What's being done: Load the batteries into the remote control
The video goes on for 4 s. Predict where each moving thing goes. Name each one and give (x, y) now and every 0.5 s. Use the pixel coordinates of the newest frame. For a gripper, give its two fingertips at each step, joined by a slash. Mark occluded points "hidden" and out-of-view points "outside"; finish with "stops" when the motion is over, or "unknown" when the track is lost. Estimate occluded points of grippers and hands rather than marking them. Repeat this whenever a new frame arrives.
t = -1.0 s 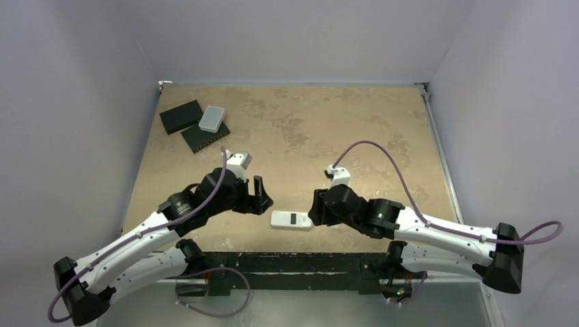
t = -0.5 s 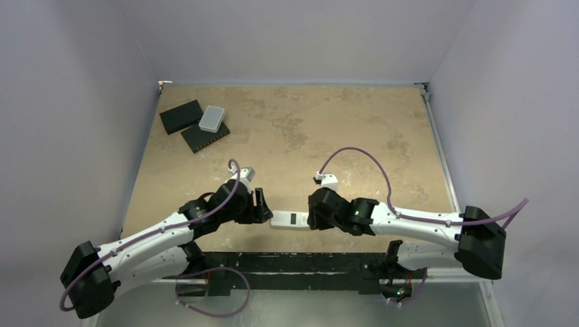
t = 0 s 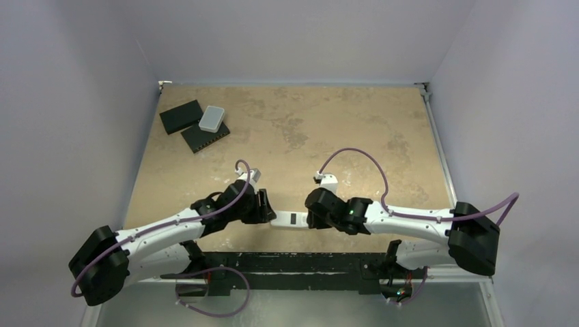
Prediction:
robot's left gripper: (264, 215)/(275, 215) (267, 217)/(276, 217) (269, 218)/(276, 218) (271, 219)/(276, 219) (272, 219)/(276, 219) (267, 218)/(275, 218) (260, 202)/(276, 202) (245, 180)/(273, 182) (227, 170)/(256, 175)
robot's right gripper: (308, 220)/(315, 219) (309, 217)/(315, 216) (308, 216)/(313, 216) (309, 216)/(311, 216) (309, 216)/(310, 216) (309, 210)/(317, 210) (304, 192)/(330, 189) (324, 174)/(352, 173) (340, 171)/(369, 170)

